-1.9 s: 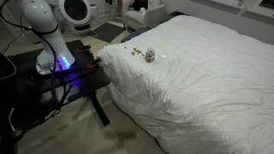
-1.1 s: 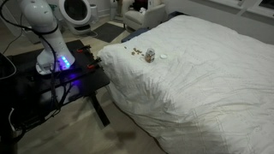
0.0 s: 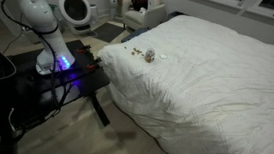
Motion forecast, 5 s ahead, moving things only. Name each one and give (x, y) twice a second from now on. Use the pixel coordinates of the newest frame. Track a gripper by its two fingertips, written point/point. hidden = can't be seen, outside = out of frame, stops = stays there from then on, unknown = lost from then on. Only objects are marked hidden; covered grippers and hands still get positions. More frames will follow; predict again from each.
gripper: (138, 4)/(133, 2) (137, 13)/(132, 11) (137, 19)/(132, 17) (134, 26)/(130, 23) (131, 32)/(129, 29) (129, 36)/(128, 32) (128, 40)/(128, 36) (127, 44)/(127, 40) (127, 48)/(128, 43) stops

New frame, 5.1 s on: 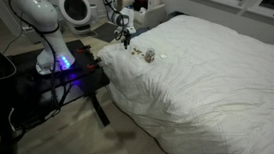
small brown snack piece: (125, 47) (126, 48) (126, 48) (126, 44) (126, 39) (125, 33) (130, 31) (134, 30) (139, 31) (144, 34) (149, 37)
gripper: (126, 49)/(129, 45) (126, 50)/(127, 48) (126, 50)/(127, 48) (126, 49)/(126, 48) (126, 45)/(126, 45) (126, 34)/(126, 34) (130, 30)/(130, 30) (135, 31)/(135, 31) (139, 33)/(139, 33) (145, 35)/(145, 35) (150, 37)/(150, 37)

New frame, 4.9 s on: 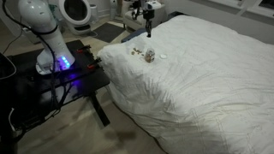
small brown snack piece: (149, 36) (150, 40) (152, 43) (153, 46) (152, 48) (151, 50) (150, 54) stops
gripper: (150, 37)/(150, 37) (154, 41)/(154, 40) (155, 44)/(155, 44) (153, 47)/(153, 46) (152, 48)/(152, 48) (151, 50)/(151, 49) (151, 50)/(151, 47) (151, 43)/(151, 38) (143, 37)/(143, 33) (132, 33)/(131, 29) (125, 30)/(124, 26)

